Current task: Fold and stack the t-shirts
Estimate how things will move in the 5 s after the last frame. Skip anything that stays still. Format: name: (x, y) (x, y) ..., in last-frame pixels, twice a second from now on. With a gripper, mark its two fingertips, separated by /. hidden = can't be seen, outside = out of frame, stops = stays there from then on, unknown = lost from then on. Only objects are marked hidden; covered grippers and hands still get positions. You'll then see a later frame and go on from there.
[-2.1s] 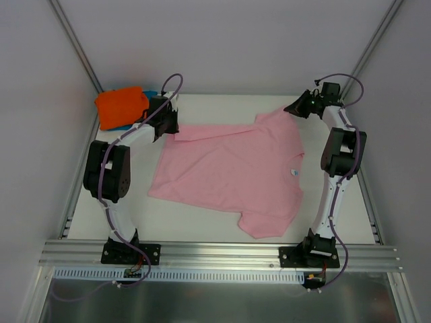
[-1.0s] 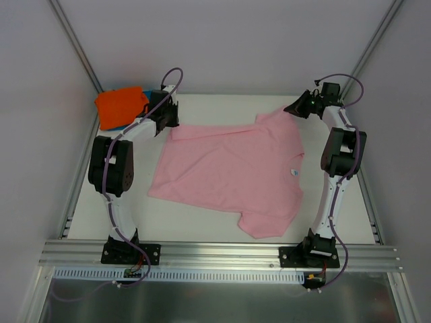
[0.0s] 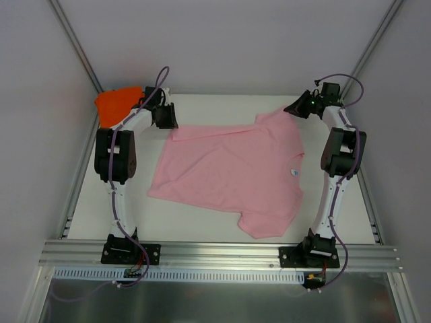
pink t-shirt: (237, 168) (237, 168) (237, 168) (237, 168) (237, 167) (237, 163) (233, 172) (231, 177) stops
robot's left gripper: (173, 127)/(178, 127) (171, 125)/(175, 125) (170, 126)/(175, 125) (173, 125)/(174, 125) (173, 122)/(174, 122) (173, 109)/(174, 109) (174, 113)/(174, 113) (174, 120)/(175, 120) (174, 129)/(174, 129) (167, 141)/(168, 141) (147, 149)/(151, 147)
robot's right gripper: (285, 110)/(285, 110) (285, 110)/(285, 110) (285, 110)/(285, 110) (285, 110)/(285, 110) (286, 110)/(286, 110) (291, 101)/(291, 101) (287, 129)/(287, 129) (276, 167)/(290, 177) (279, 168)/(295, 178) stops

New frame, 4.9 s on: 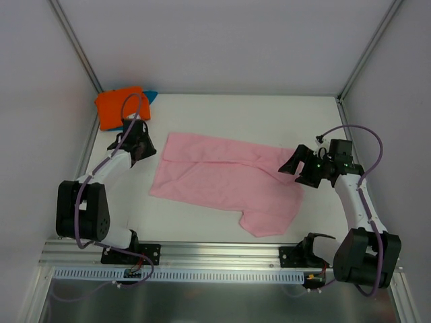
robot's left gripper: (149, 152)/(153, 150) (165, 144)/(170, 143) (183, 170)/(187, 170) (183, 172)/(187, 172) (183, 172)/(187, 172) (183, 173)/(187, 173) (181, 178)/(185, 178) (181, 181)/(186, 181) stops
robot's right gripper: (280, 170)/(296, 179) (281, 155)/(297, 166) (263, 147)/(275, 156) (250, 149)/(262, 158) (245, 165)/(258, 173) (244, 181)/(261, 185) (258, 159)/(277, 166) (260, 157)/(277, 164) (262, 171)/(279, 179) (262, 175)/(280, 182) (249, 167)/(267, 174)

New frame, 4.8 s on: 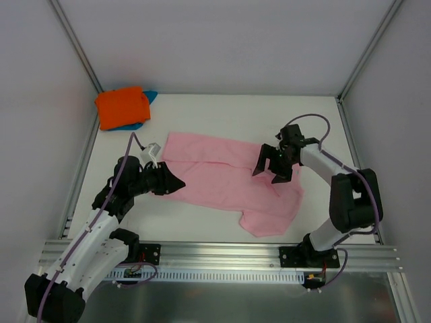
pink t-shirt: (231, 180) (231, 180) (231, 180) (231, 180) (231, 179) (232, 177) (232, 175) (234, 160) (235, 152) stops
robot's left gripper: (180, 183)/(185, 183) (179, 182)/(183, 182) (172, 194)/(177, 193) (174, 199)/(179, 197) (183, 193)/(188, 190) (190, 190)/(194, 188) (197, 185)/(201, 183) (201, 175)/(205, 172) (197, 168)/(201, 166) (191, 167)/(195, 165) (184, 177)/(188, 176)
robot's right gripper: (254, 174)/(272, 181) (249, 167)/(267, 174) (265, 196)/(284, 202) (260, 204)/(280, 211) (255, 197)/(275, 205) (254, 194)/(274, 202) (253, 188)/(272, 198) (259, 165)/(277, 175) (264, 160)/(282, 169) (278, 165)/(299, 173) (272, 202)/(291, 211)

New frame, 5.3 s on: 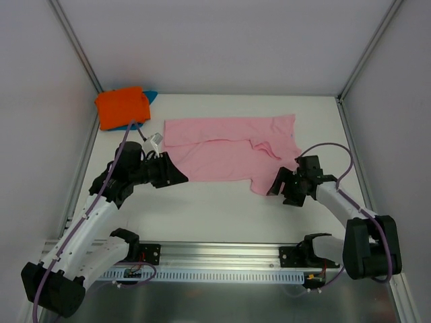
pink t-shirt: (235, 151) (235, 151) (236, 156) (240, 161) stops
robot's left gripper: (183, 179)/(188, 178) (183, 181)/(187, 180) (183, 181)/(187, 180) (181, 184)/(186, 183) (182, 183)/(187, 182) (182, 183)/(187, 182) (182, 183)/(187, 183) (182, 186)/(187, 185) (182, 186)/(187, 186) (170, 196)/(175, 195) (162, 198)/(172, 191)
robot's right gripper: (268, 194)/(283, 201) (273, 192)/(273, 192) (282, 181)/(287, 183) (270, 163)/(282, 167) (283, 194)/(293, 197) (286, 208)/(296, 213) (286, 213)/(297, 219) (285, 212)/(295, 218) (287, 207)/(287, 207) stops

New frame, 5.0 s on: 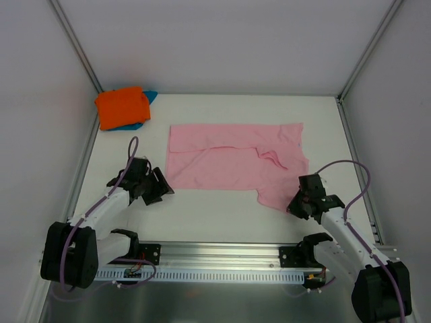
pink t-shirt: (240, 161) (240, 161) (240, 161) (237, 159) (234, 156) (233, 152) (232, 148) stops
robot's left gripper: (161, 198)/(172, 191) (158, 193)/(172, 184) (169, 183)/(169, 183) (167, 189)/(168, 188) (165, 181)/(166, 181) (165, 165)/(166, 165) (163, 157)/(164, 157) (166, 150)/(168, 148) (161, 147)/(164, 145) (157, 149)/(162, 145) (174, 167)/(181, 165)
robot's right gripper: (289, 210)/(289, 210) (289, 209)/(289, 209) (289, 209)/(289, 209) (289, 206)/(289, 206) (289, 178)/(289, 178) (289, 145)/(289, 145) (287, 131)/(287, 131) (274, 115)/(291, 125) (274, 122)/(292, 133) (267, 135)/(285, 143) (255, 153)/(273, 161)

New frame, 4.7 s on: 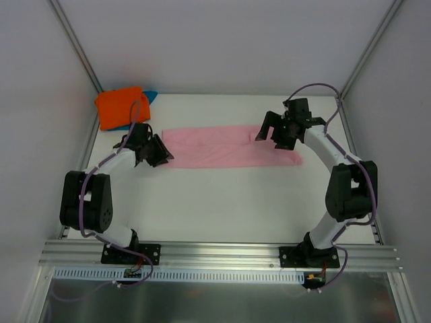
pink t-shirt: (231, 147) (231, 147) (229, 136) (229, 136) (229, 136) (229, 136) (229, 136) (229, 136) (231, 140) (238, 161) (245, 173)
robot's left gripper: (168, 160)/(173, 157) (170, 166)/(177, 164) (167, 174)/(176, 172) (164, 146)/(174, 145) (170, 139)/(178, 144) (171, 149)/(181, 158) (170, 140)/(187, 153) (178, 147)/(193, 160) (180, 156)/(195, 166) (199, 196)/(216, 206) (230, 216)/(248, 224)
robot's right gripper: (257, 139)/(276, 147) (256, 153)/(274, 161) (256, 124)/(273, 133) (260, 134)/(278, 143) (263, 157)/(283, 163) (265, 170)/(285, 175) (263, 172)/(282, 177) (263, 173)/(282, 178) (264, 172)/(283, 176) (266, 172)/(285, 176) (266, 177)/(286, 182)

